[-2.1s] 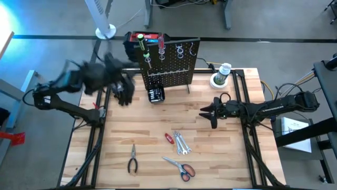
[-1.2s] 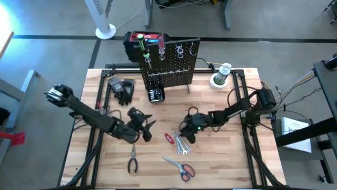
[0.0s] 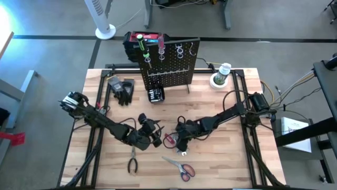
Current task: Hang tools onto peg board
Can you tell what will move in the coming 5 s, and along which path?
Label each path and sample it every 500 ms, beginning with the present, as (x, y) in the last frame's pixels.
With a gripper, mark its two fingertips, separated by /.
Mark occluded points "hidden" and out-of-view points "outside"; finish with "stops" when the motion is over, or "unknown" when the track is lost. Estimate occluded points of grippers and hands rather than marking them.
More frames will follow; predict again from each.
large silver wrench: (180, 144) (179, 144) (179, 144) (177, 144) (177, 145) (179, 143) (180, 141) (185, 110) (191, 83) (197, 67) (199, 64)
small silver wrench: (183, 142) (186, 139) (186, 139) (186, 139) (186, 139) (186, 139) (187, 138) stops
red T-handle hex key: (171, 138) (171, 139) (171, 139) (170, 139) (170, 139) (169, 139) (164, 143) stops
robot's left gripper: (161, 121)/(164, 126) (160, 121)/(163, 126) (158, 124)/(161, 129) (157, 125)/(159, 130) (156, 124)/(159, 129) (155, 123)/(158, 128) (155, 123)/(158, 129) (151, 117)/(155, 121) (152, 113)/(156, 116) stops
robot's right gripper: (179, 139)/(180, 137) (182, 137)/(183, 134) (177, 140)/(179, 137) (179, 142)/(181, 137) (175, 143)/(178, 139) (177, 144)/(177, 142) (178, 140)/(178, 140) (179, 118)/(179, 118) (190, 79)/(190, 79) (195, 66)/(195, 66) (197, 61)/(197, 61)

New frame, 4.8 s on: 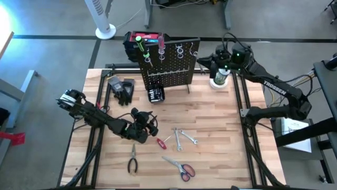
large silver wrench: (199, 63) (198, 64) (197, 64) (194, 63) (192, 62) stops
robot's left gripper: (153, 112)/(157, 116) (153, 112)/(157, 115) (154, 112)/(158, 116) (157, 112)/(161, 116) (156, 115)/(159, 119) (167, 125)/(170, 130) (167, 125)/(170, 130) (164, 124)/(167, 129) (160, 125)/(164, 129) stops
robot's right gripper: (197, 61)/(197, 61) (197, 61)/(197, 61) (196, 68)/(197, 67) (199, 83)/(201, 79) (197, 112)/(198, 107) (191, 131)/(190, 126) (182, 134)/(183, 129) (180, 133)/(181, 129) (179, 134)/(180, 131) (183, 134)/(184, 131) (183, 131)/(183, 131)

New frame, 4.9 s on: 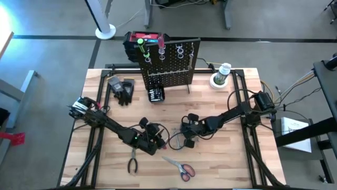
small silver wrench: (189, 135) (183, 129) (183, 131) (182, 130) (182, 129) (185, 128) (189, 127) (191, 127) stops
robot's left gripper: (161, 124)/(164, 129) (162, 124)/(165, 128) (162, 124)/(165, 128) (162, 124)/(165, 128) (162, 124)/(165, 128) (166, 125)/(169, 129) (173, 121)/(176, 126) (178, 119)/(180, 124) (179, 118)/(181, 123) (180, 122)/(182, 126) (184, 124)/(186, 128)
robot's right gripper: (183, 132)/(184, 131) (181, 126)/(181, 126) (183, 132)/(183, 127) (183, 129)/(183, 128) (184, 127)/(184, 127) (189, 128)/(189, 128) (197, 127)/(198, 126) (201, 126)/(203, 124) stops

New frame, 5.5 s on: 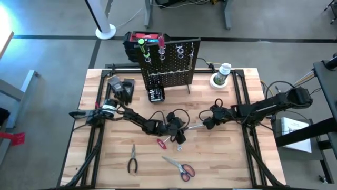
small silver wrench: (194, 127) (193, 128) (193, 129) (192, 131) (192, 129) (190, 124) (189, 109) (189, 96) (190, 87) (192, 75) (191, 66)
robot's left gripper: (184, 124)/(186, 128) (184, 124)/(186, 129) (184, 124)/(186, 129) (184, 124)/(186, 128) (184, 124)/(187, 129) (186, 128)/(187, 134) (179, 127)/(180, 133) (169, 122)/(172, 127) (164, 119)/(166, 124) stops
robot's right gripper: (203, 123)/(206, 122) (200, 127)/(202, 126) (201, 130)/(201, 130) (199, 137)/(199, 137) (199, 131)/(199, 131) (193, 127)/(193, 127) (192, 114)/(192, 114) (190, 98)/(190, 98) (190, 91)/(190, 91) (193, 77)/(193, 77) (190, 71)/(190, 71)

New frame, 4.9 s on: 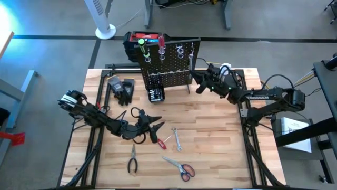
robot's left gripper: (162, 118)/(165, 122) (162, 118)/(164, 122) (162, 118)/(164, 122) (162, 118)/(164, 122) (161, 118)/(164, 123) (161, 124)/(163, 128) (173, 135)/(175, 140) (179, 151)/(179, 157) (178, 151)/(178, 156) (175, 140)/(176, 145) (174, 133)/(176, 138)
robot's right gripper: (190, 71)/(190, 71) (191, 68)/(191, 68) (191, 70)/(191, 70) (187, 81)/(190, 78) (185, 116)/(186, 111) (181, 130)/(183, 126) (182, 129)/(183, 126) (182, 127)/(183, 125) (181, 126)/(182, 123) (180, 126)/(182, 123) (177, 129)/(179, 127)

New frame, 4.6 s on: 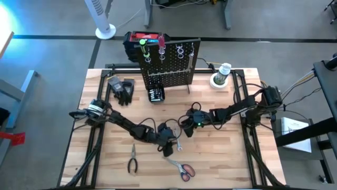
medium silver wrench: (177, 139) (177, 139) (177, 139) (179, 137) (182, 135) (183, 133) (182, 132) (186, 132) (189, 131) stops
robot's left gripper: (175, 137)/(177, 142) (173, 132)/(175, 137) (172, 130)/(174, 134) (172, 128)/(174, 132) (173, 128)/(175, 132) (173, 128)/(175, 132) (173, 127)/(175, 131) (176, 128)/(178, 132) (180, 127)/(182, 132) (188, 130)/(189, 135) (187, 130)/(189, 135)
robot's right gripper: (180, 126)/(181, 123) (176, 130)/(178, 127) (176, 132)/(177, 130) (176, 127)/(178, 126) (175, 129)/(177, 127) (175, 130)/(176, 128) (175, 135)/(176, 133) (189, 131)/(191, 129) (190, 131)/(193, 130) (186, 131)/(188, 129) (188, 128)/(188, 128)

